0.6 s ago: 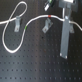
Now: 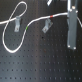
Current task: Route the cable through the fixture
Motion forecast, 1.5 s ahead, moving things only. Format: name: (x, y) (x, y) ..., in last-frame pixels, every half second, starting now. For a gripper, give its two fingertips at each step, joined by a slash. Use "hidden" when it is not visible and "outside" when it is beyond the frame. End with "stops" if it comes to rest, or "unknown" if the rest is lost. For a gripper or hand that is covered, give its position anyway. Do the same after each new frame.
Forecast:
robot gripper: (72, 16)/(72, 14) (74, 15)/(74, 13) (73, 16)/(73, 13) (71, 18)/(71, 15)

